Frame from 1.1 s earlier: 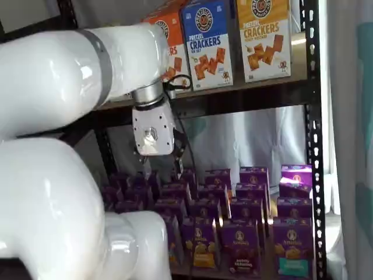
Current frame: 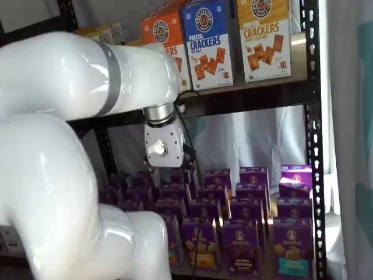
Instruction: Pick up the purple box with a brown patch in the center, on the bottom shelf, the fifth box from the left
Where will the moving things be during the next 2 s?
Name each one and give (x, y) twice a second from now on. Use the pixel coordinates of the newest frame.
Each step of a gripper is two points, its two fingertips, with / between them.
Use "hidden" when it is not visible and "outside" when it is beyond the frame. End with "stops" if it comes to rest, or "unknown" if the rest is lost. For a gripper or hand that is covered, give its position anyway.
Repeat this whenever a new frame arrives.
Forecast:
gripper: (159, 182)/(187, 182) (170, 197)/(197, 197) (183, 212)/(209, 212) (188, 220)/(213, 220) (194, 229)/(217, 229)

